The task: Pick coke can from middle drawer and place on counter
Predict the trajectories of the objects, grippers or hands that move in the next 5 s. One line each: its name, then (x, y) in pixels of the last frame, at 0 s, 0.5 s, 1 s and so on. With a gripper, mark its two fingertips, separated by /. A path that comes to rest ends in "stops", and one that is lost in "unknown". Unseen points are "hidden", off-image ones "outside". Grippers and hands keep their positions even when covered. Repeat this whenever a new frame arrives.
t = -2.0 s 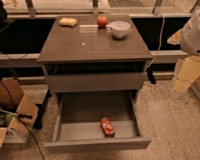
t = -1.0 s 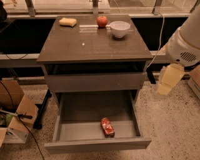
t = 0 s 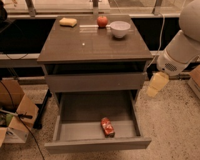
robot gripper with yellow fingers: (149, 98)/(158, 63) (137, 100)/(151, 71) (121, 102)/(142, 83) (114, 104)/(135, 93) (110, 106)/(132, 98) (107, 107)/(130, 102) (102, 110)/(126, 111) (97, 114)/(121, 118) (95, 119)/(118, 122) (95, 122)/(115, 125) (98, 126)/(112, 128)

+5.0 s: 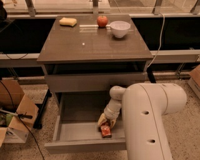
red coke can: (106, 128) (109, 126) (114, 118) (130, 101) (142, 81) (138, 75) (135, 70) (130, 50) (124, 34) (113, 29) (108, 26)
robot gripper with yellow fingers: (98, 126)/(112, 128) (103, 123)/(115, 125) (109, 112)/(119, 116) (124, 95)/(133, 97) (136, 77)/(145, 76) (133, 71)/(142, 70) (130, 66)/(139, 64) (126, 47)/(135, 44) (120, 32)/(129, 28) (107, 27)/(118, 24) (102, 24)/(113, 22)

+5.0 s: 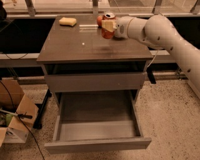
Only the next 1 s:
red coke can: (108, 26) (108, 26) (107, 30)
robot gripper with yellow fingers: (102, 24)/(113, 22) (101, 25)/(113, 23) (100, 28)/(112, 26)

